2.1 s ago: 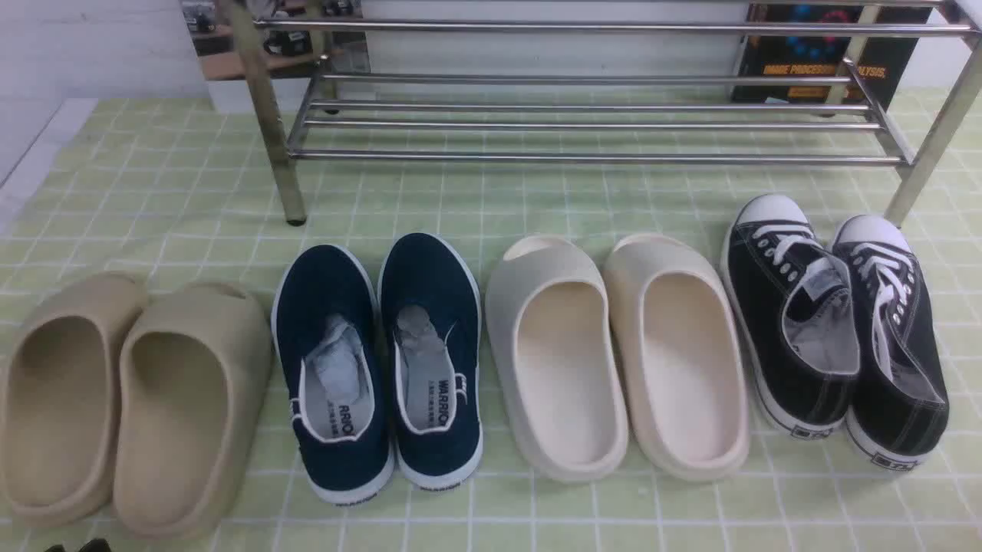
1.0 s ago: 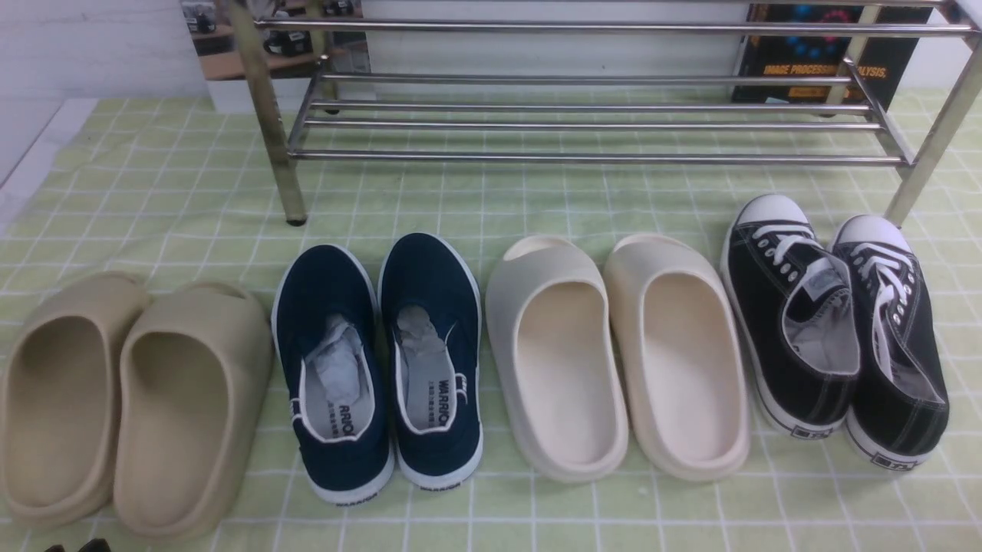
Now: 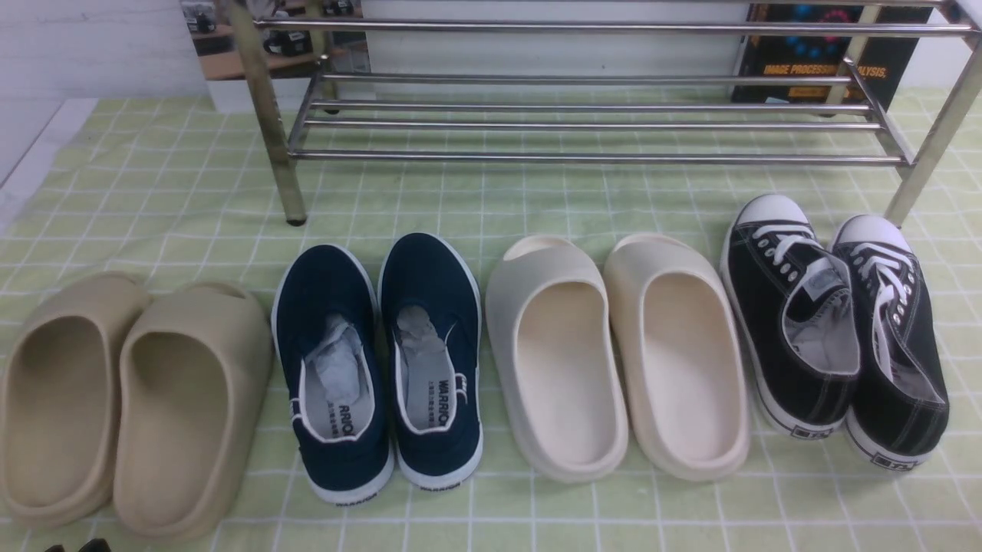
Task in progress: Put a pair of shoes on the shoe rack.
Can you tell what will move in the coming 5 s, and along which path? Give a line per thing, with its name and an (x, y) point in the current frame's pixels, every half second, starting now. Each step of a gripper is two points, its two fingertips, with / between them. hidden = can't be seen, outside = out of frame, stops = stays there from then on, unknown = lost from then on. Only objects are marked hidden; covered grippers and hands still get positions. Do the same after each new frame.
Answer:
black lace-up sneaker: (792, 314) (792, 314) (792, 314) (793, 315) (794, 299) (799, 217) (760, 148) (711, 115) (695, 114) stops
robot's right gripper: outside outside outside (770, 310)/(824, 301) (779, 338)/(781, 338) (815, 244)/(818, 244) (738, 173)/(740, 173) (691, 121)/(693, 120) (664, 89)/(713, 80) (863, 253)/(942, 247) (852, 342)/(892, 344)

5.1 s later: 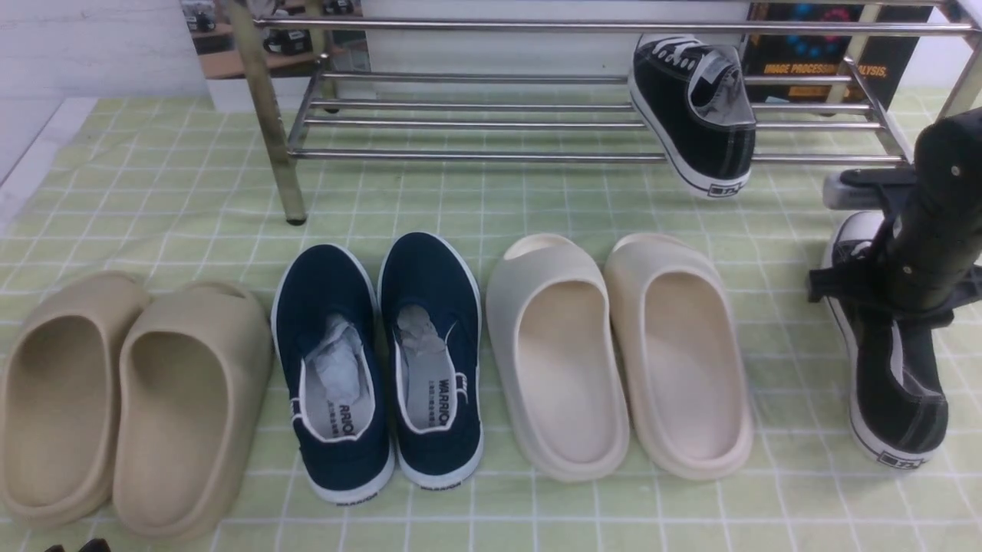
black lace-up sneaker: (888, 339) (870, 206) (847, 141) (822, 122) (802, 106) (801, 105) (800, 105) (796, 104) (777, 104) (763, 104) (763, 104)
robot's right gripper: (859, 342)/(886, 342) (874, 208)/(893, 205) (792, 124)/(807, 122) (775, 101)/(792, 98) (783, 73)/(838, 64) (830, 31)/(865, 28) (853, 202)/(853, 202) (842, 202)/(842, 202) (782, 183)/(788, 179) (868, 45)/(931, 23) outside

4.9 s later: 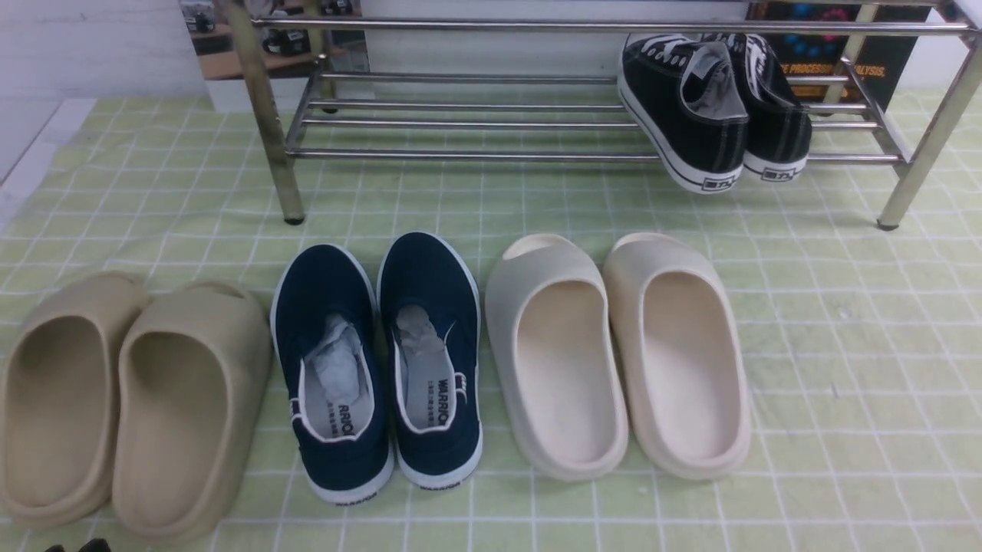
robot's right gripper: outside outside (954, 440)/(956, 439) outside outside outside outside outside stops

